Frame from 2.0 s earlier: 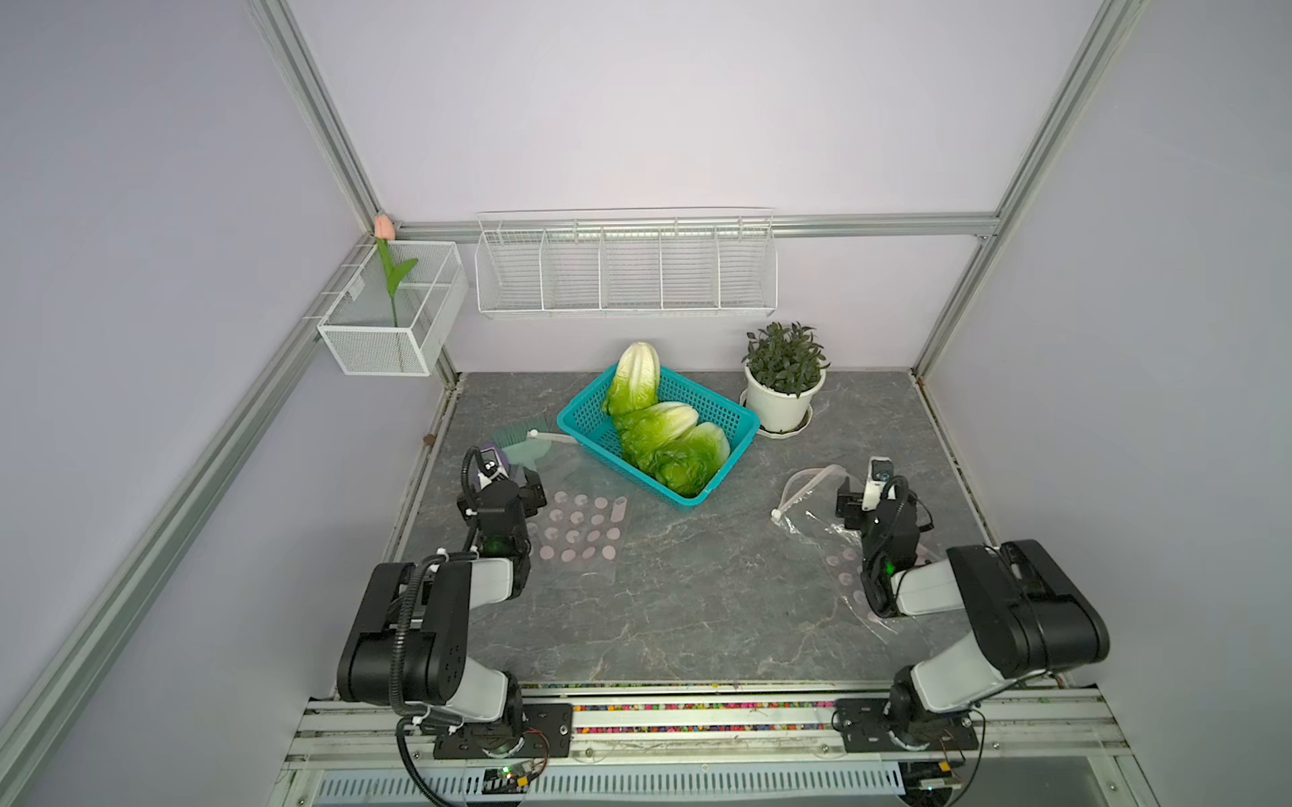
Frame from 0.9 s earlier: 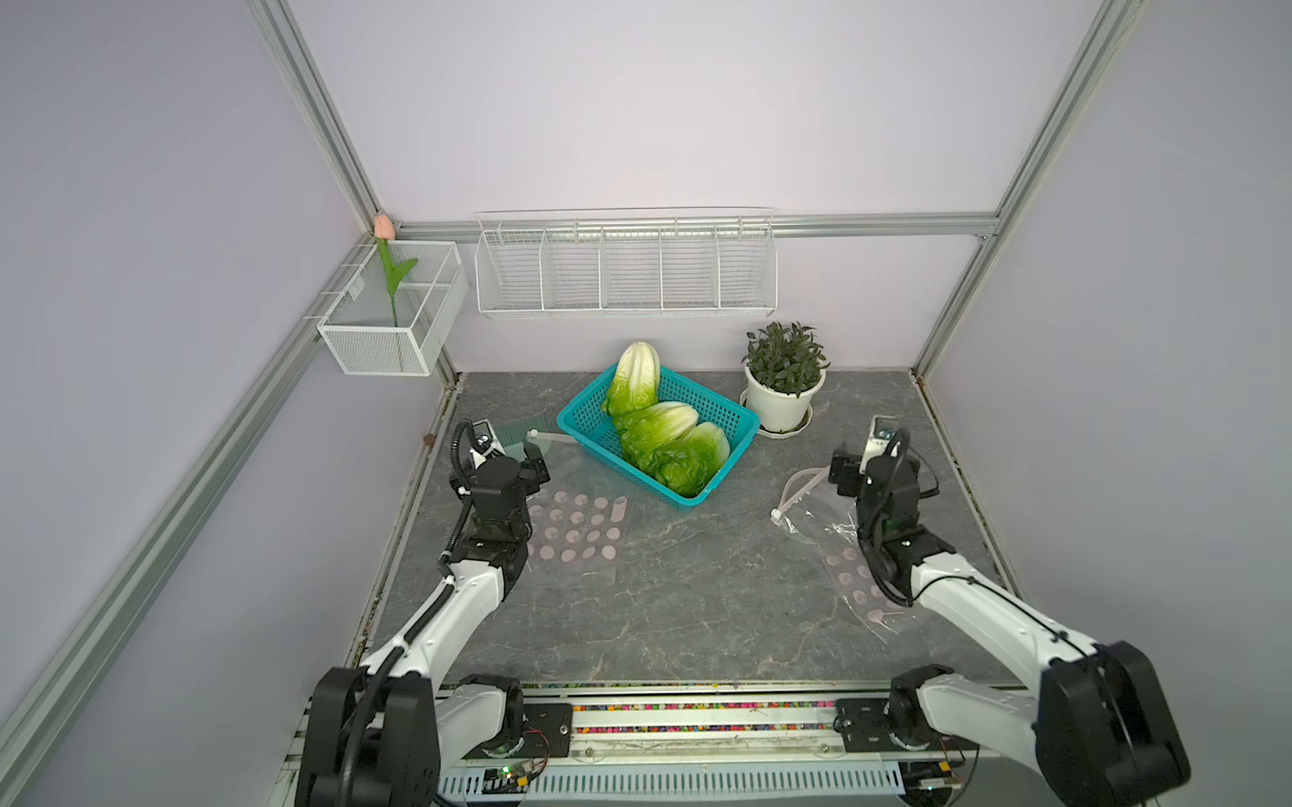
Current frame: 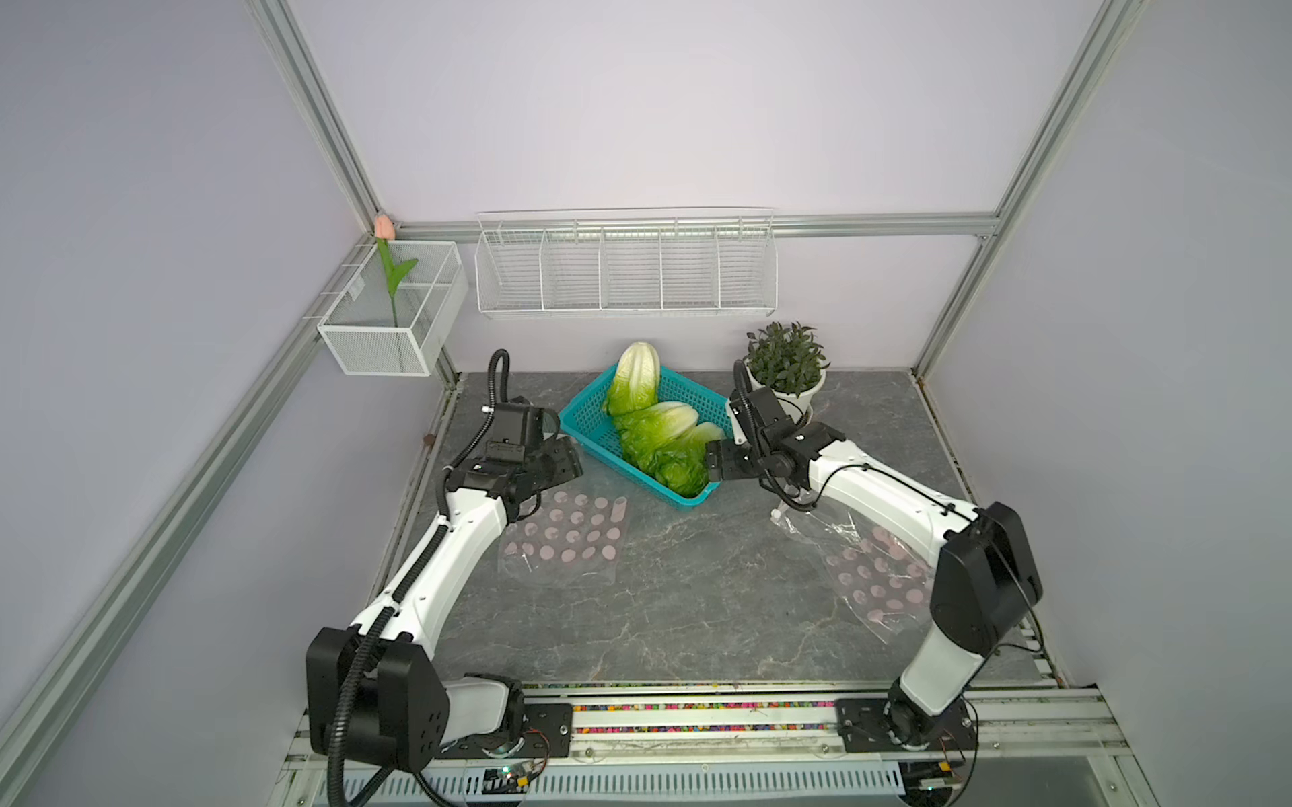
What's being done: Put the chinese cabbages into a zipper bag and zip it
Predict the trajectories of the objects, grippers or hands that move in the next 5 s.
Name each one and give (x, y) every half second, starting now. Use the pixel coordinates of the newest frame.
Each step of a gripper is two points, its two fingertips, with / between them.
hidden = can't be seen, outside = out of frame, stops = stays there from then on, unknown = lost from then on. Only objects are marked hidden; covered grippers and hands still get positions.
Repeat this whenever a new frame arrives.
chinese cabbage: (690, 458) (690, 458) (690, 458) (690, 458) (690, 458) (690, 458) (693, 456) (697, 455) (698, 450) (726, 486) (742, 507)
clear zipper bag with pink dots: (858, 549) (858, 549) (865, 544) (784, 487) (773, 497) (800, 504) (805, 504) (809, 504) (818, 503) (820, 497) (817, 491)
robot's left gripper: (543, 469)/(577, 456) (604, 472)/(640, 467) (604, 466)/(640, 461) (643, 454)/(681, 446) (684, 491)/(700, 485) (675, 472)/(713, 471) (644, 446)/(684, 455) (673, 466)/(705, 478) (681, 460)/(683, 462) (693, 474)/(695, 477) (712, 520)/(713, 522)
robot's right gripper: (708, 461)/(750, 458) (781, 477)/(828, 490) (810, 491)/(819, 496) (746, 473)/(747, 474) (736, 492)/(738, 493) (780, 503)/(781, 503) (778, 501)/(779, 501) (779, 503)/(781, 504) (793, 500)/(794, 501) (808, 498)/(809, 498) (795, 495)/(796, 495)

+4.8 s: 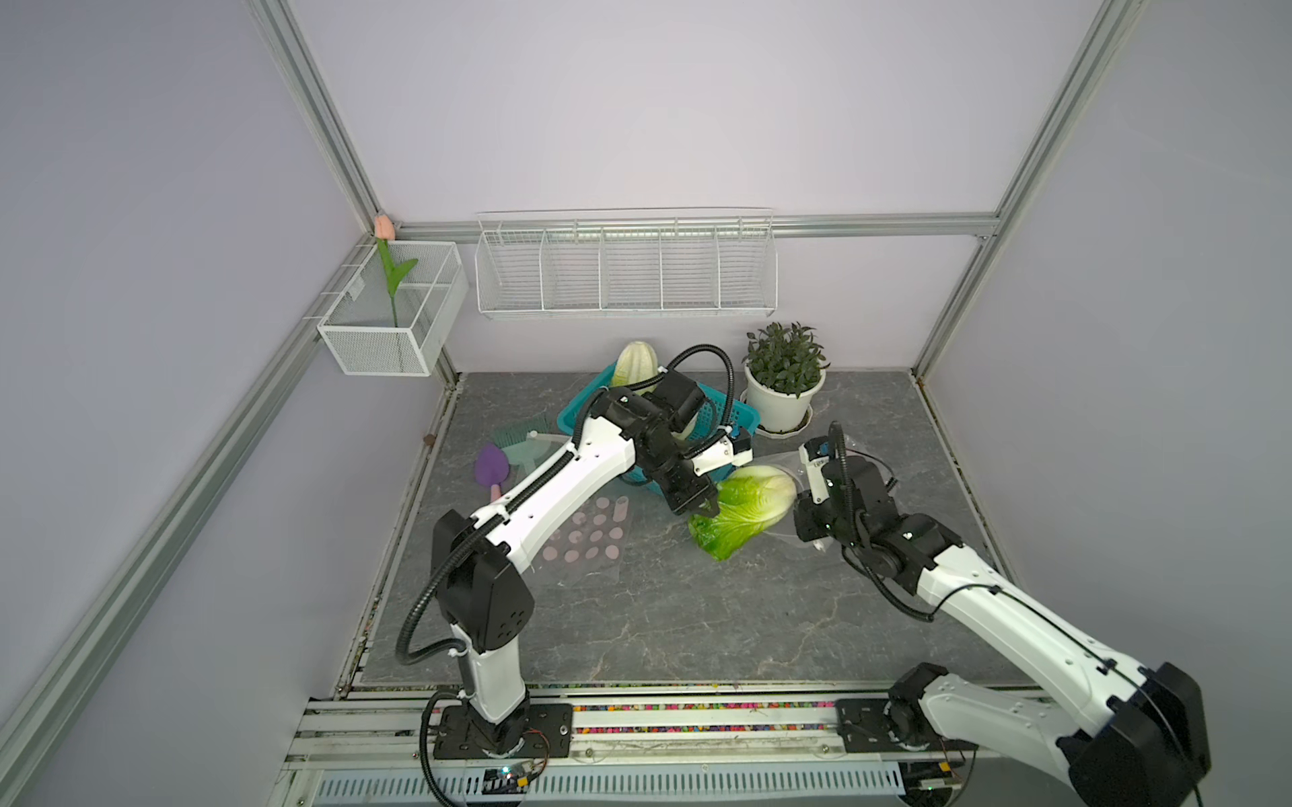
chinese cabbage: (743, 508) (741, 505) (745, 496) (749, 491) (753, 492) (753, 492) (769, 489) (790, 499) (795, 514) (789, 520) (786, 521)
clear zipper bag with pink dots: (820, 494) (812, 485) (787, 487) (770, 491) (769, 494) (769, 494) (784, 490) (797, 482) (796, 501) (781, 506) (776, 506)
robot's left gripper: (713, 511)/(714, 513) (720, 505)/(722, 507) (722, 502)/(723, 505) (738, 468)/(744, 477) (664, 432)/(686, 435) (688, 498)/(706, 493) (718, 484)/(719, 484) (793, 426)/(794, 426) (775, 451)/(777, 451) (648, 434)/(678, 435) (598, 419)/(640, 434)
robot's right gripper: (799, 497)/(800, 497) (771, 501)/(772, 500) (744, 496)/(745, 495) (751, 476)/(752, 476) (765, 467)/(765, 467) (765, 467)/(766, 467) (777, 472)/(778, 472) (827, 459)/(828, 459) (824, 469)/(825, 469) (781, 472)/(782, 472) (773, 468)/(774, 468)

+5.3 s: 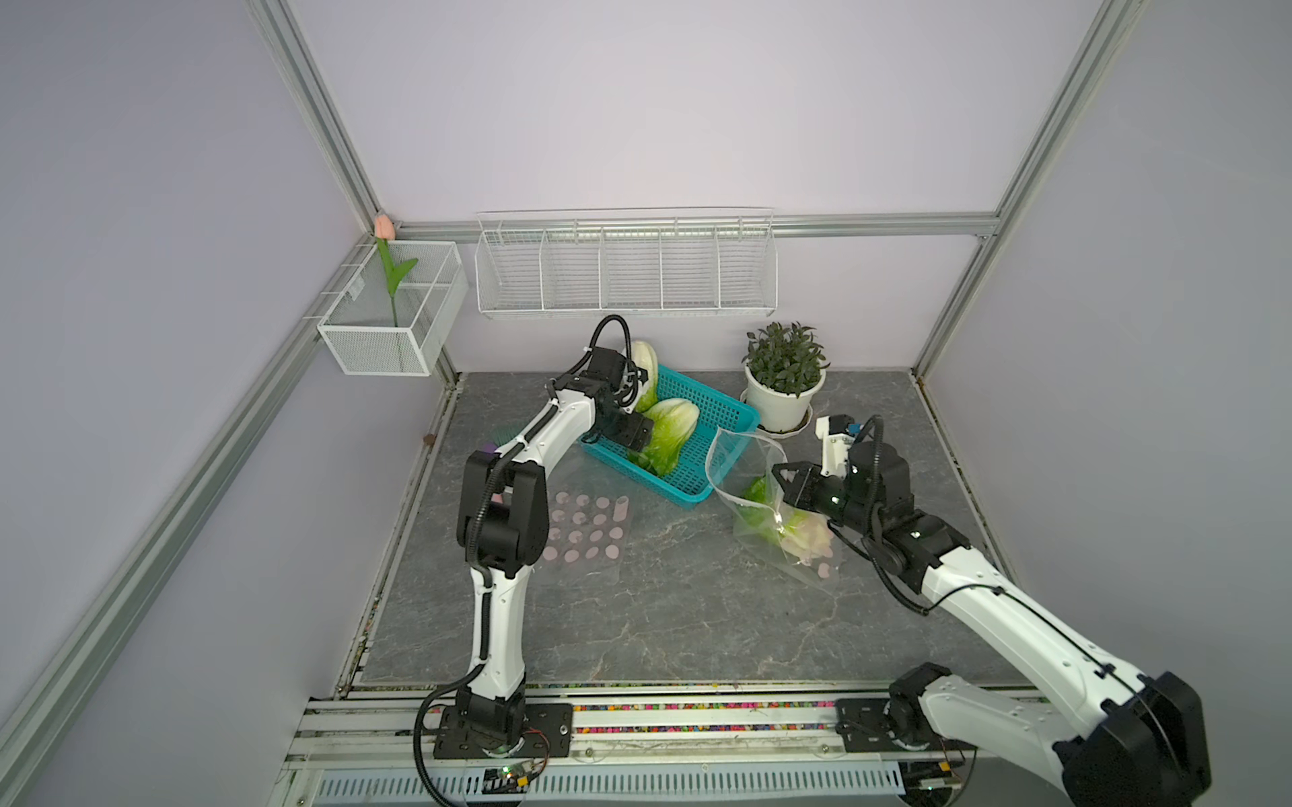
chinese cabbage: (785, 521) (785, 521) (785, 521) (788, 520) (794, 518) (800, 521) (794, 527) (780, 534) (765, 526) (759, 521) (751, 531)
chinese cabbage: (662, 436) (662, 436) (666, 438) (673, 426) (703, 433) (729, 473) (725, 485) (718, 481) (714, 470) (713, 468) (712, 443)
clear zipper bag with pink dots: (775, 506) (775, 506) (775, 506) (780, 505) (789, 503) (792, 506) (786, 508) (776, 510) (760, 506) (750, 504) (743, 504)
robot's left gripper: (618, 428)/(650, 442) (625, 415)/(661, 431) (636, 444)/(662, 459) (648, 438)/(650, 440) (680, 443)/(683, 446) (699, 488)/(701, 491) (694, 479)/(696, 482) (692, 475)/(694, 479) (690, 459)/(693, 474) (714, 444)/(716, 463) (705, 399)/(719, 423)
robot's right gripper: (773, 468)/(774, 468) (773, 468)/(774, 468) (772, 469)/(773, 469) (782, 470)/(783, 471) (802, 454)/(803, 454) (787, 456)/(789, 456) (744, 461)/(745, 460) (732, 473)/(733, 472) (725, 463)/(726, 463) (724, 453)/(724, 454) (730, 431)/(730, 431)

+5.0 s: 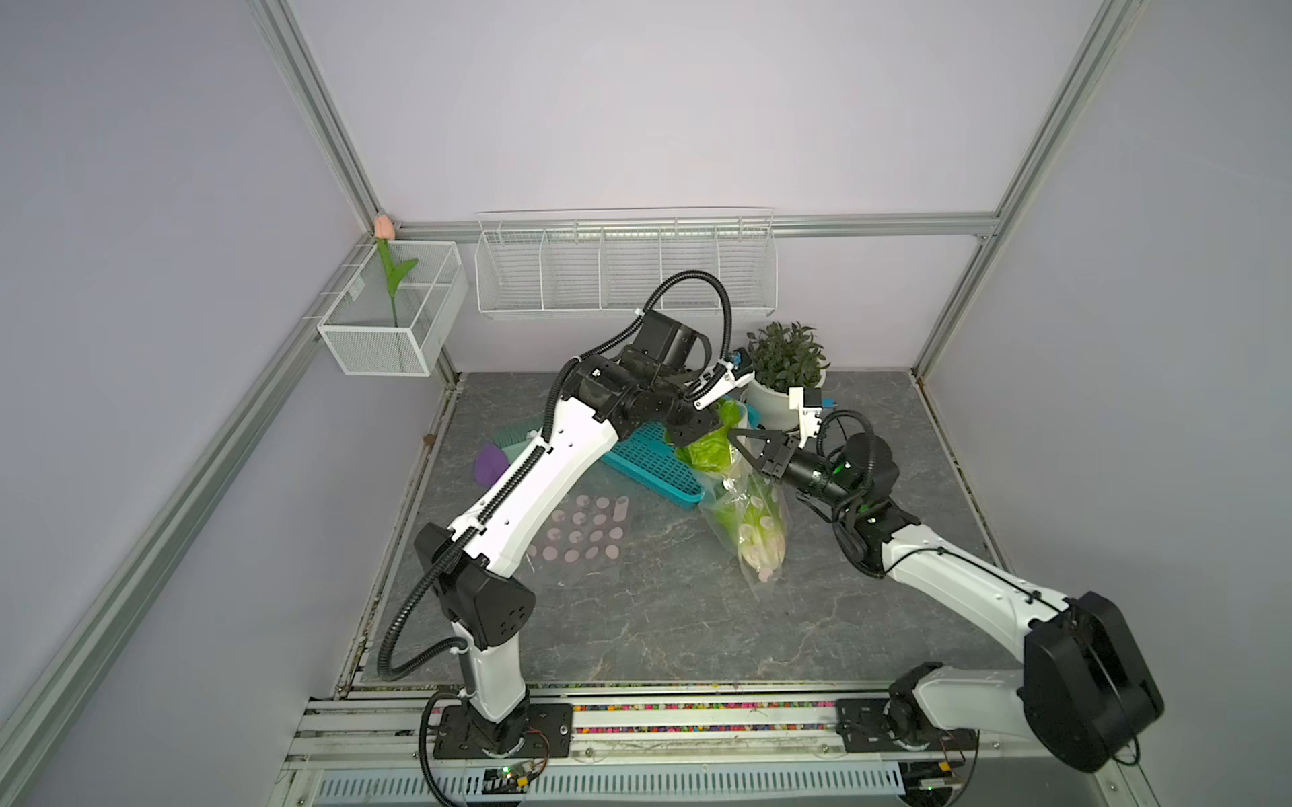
chinese cabbage: (751, 531) (753, 531) (753, 531) (756, 531) (756, 531) (757, 527) (759, 517) (763, 517) (747, 527) (789, 525) (797, 519)
chinese cabbage: (713, 444) (712, 437) (716, 435) (724, 432) (726, 432) (734, 430) (755, 427) (775, 432) (768, 440) stops
clear zipper bag with pink dots: (743, 504) (745, 502) (746, 502) (749, 502) (750, 502) (753, 500) (759, 492) (771, 494) (761, 494) (784, 493) (787, 489)
robot's left gripper: (707, 402)/(720, 426) (627, 381)/(644, 383) (662, 442)/(675, 434) (682, 442)/(691, 434) (685, 445)/(692, 435) (702, 449)/(707, 442) (722, 426)/(723, 425) (740, 419)/(741, 419) (762, 417)/(763, 417) (757, 423)/(758, 423) (746, 436)/(747, 436)
robot's right gripper: (729, 432)/(729, 432) (740, 422)/(740, 423) (740, 423)/(740, 423) (741, 423)/(742, 424) (742, 426)/(743, 427) (744, 427)/(744, 427) (780, 422)/(780, 423) (815, 432)/(817, 433) (806, 438)/(810, 439) (789, 429)/(792, 430) (787, 416)/(812, 421)

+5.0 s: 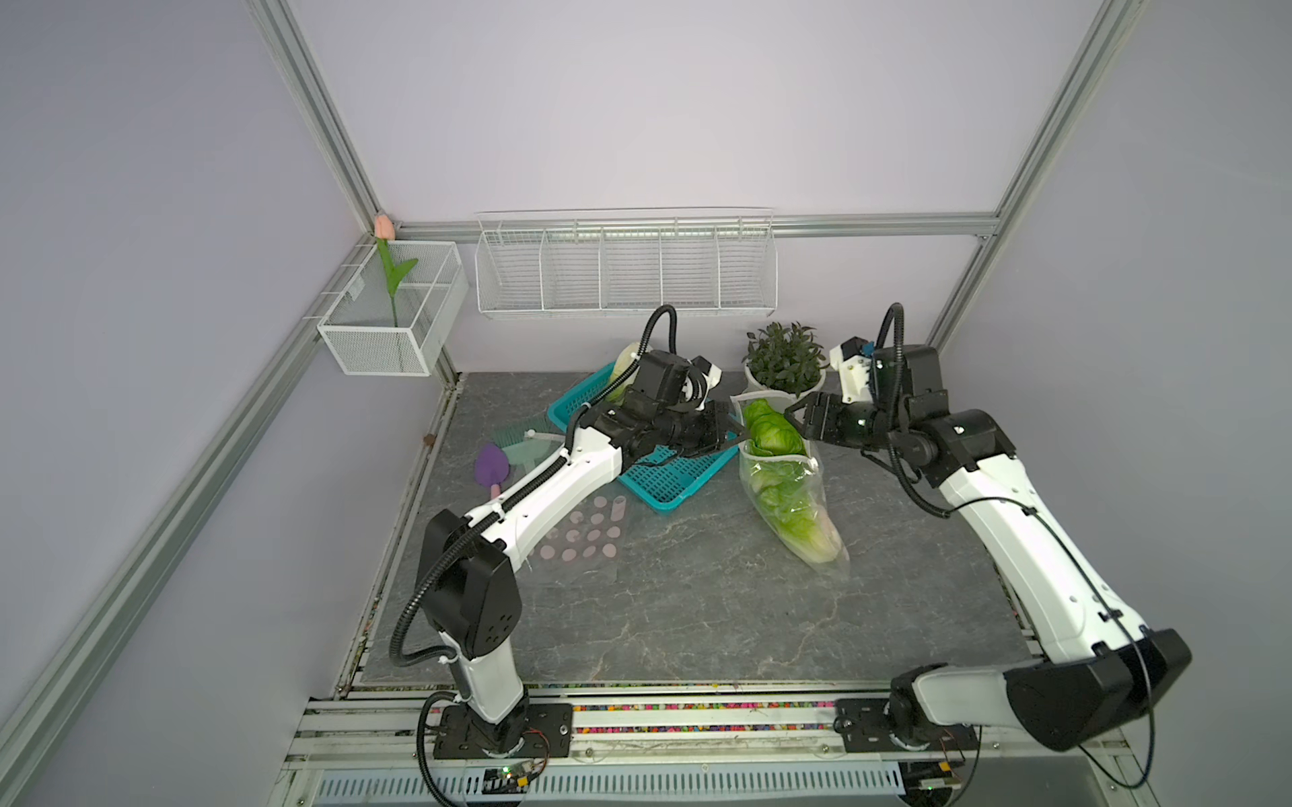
chinese cabbage: (797, 518) (775, 512) (760, 508) (759, 508) (759, 508) (759, 508) (760, 508) (770, 505) (788, 523) (795, 536) (796, 535)
chinese cabbage: (773, 444) (771, 435) (761, 427) (750, 424) (751, 424) (751, 424) (752, 424) (752, 428) (753, 443) (753, 455) (751, 465)
clear zipper bag with pink dots: (787, 488) (776, 476) (765, 466) (759, 464) (759, 464) (759, 464) (760, 464) (764, 465) (776, 482) (781, 495) (780, 500)
robot's left gripper: (746, 436)/(748, 435) (747, 432)/(749, 431) (765, 412)/(767, 412) (734, 409)/(735, 408) (733, 405)/(734, 404) (733, 405)/(734, 404) (733, 405)/(734, 404) (733, 408)/(733, 407) (699, 383)/(724, 381) (742, 377)/(774, 419) (780, 409)/(789, 435)
robot's right gripper: (786, 414)/(811, 419) (786, 414)/(790, 413) (768, 403)/(771, 402) (762, 414)/(788, 414) (786, 486)/(816, 475) (788, 442)/(801, 437) (787, 436)/(798, 432) (798, 425)/(800, 425) (797, 427)/(798, 425) (797, 433)/(798, 432) (796, 437)/(797, 436)

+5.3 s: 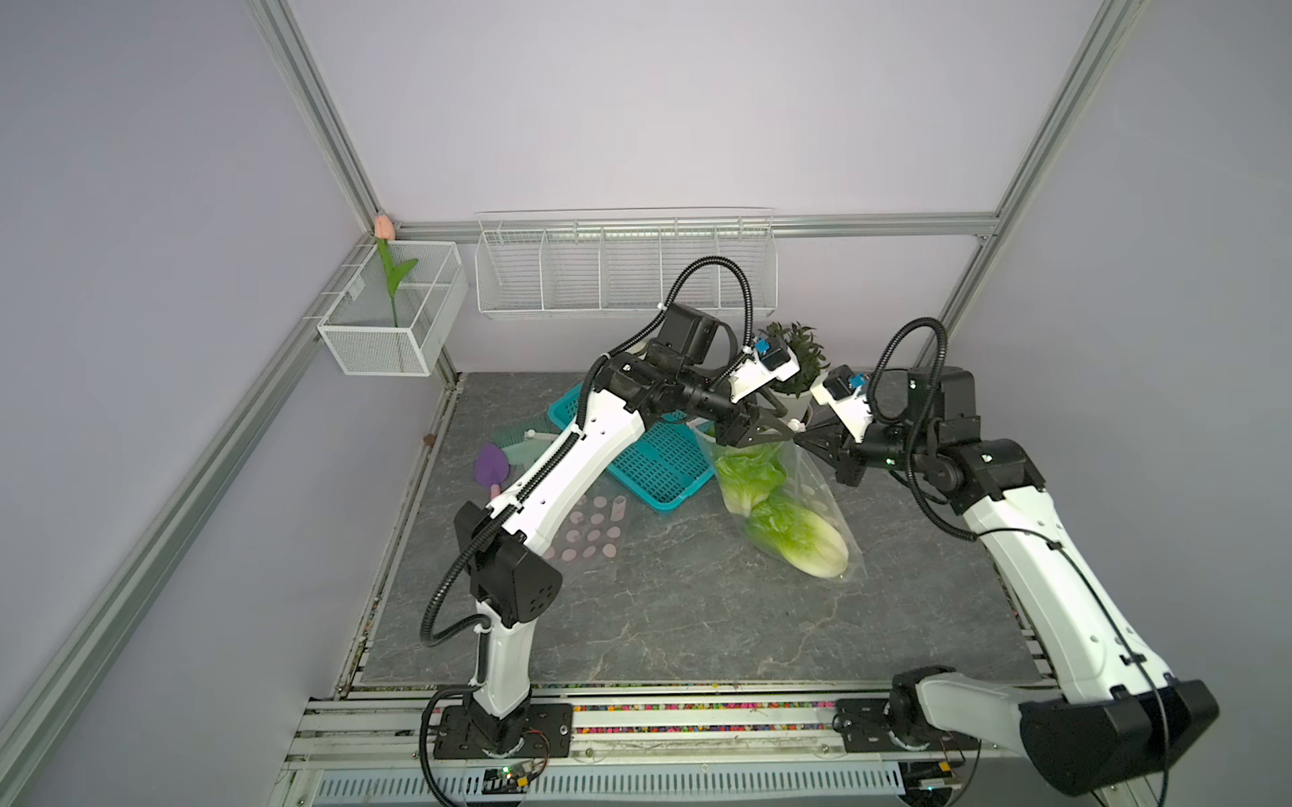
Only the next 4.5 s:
chinese cabbage: (797, 535) (799, 526) (800, 517) (801, 508) (801, 513) (801, 514) (801, 514) (809, 518) (829, 531) (818, 535)
chinese cabbage: (749, 470) (746, 477) (742, 484) (739, 490) (739, 497) stops
robot's left gripper: (787, 415)/(792, 437) (795, 433)/(796, 440) (792, 434)/(793, 439) (790, 431)/(791, 434) (789, 438)/(790, 441) (789, 438)/(790, 441) (789, 439)/(790, 442) (789, 438)/(790, 441) (768, 449)/(769, 452) (771, 449)/(772, 452)
robot's right gripper: (794, 439)/(795, 437) (792, 442)/(793, 441) (798, 436)/(799, 435) (805, 434)/(806, 433) (796, 435)/(804, 424) (792, 447)/(798, 438) (793, 443)/(794, 441) (801, 438)/(802, 437) (822, 418)/(823, 417) (786, 444)/(794, 432)

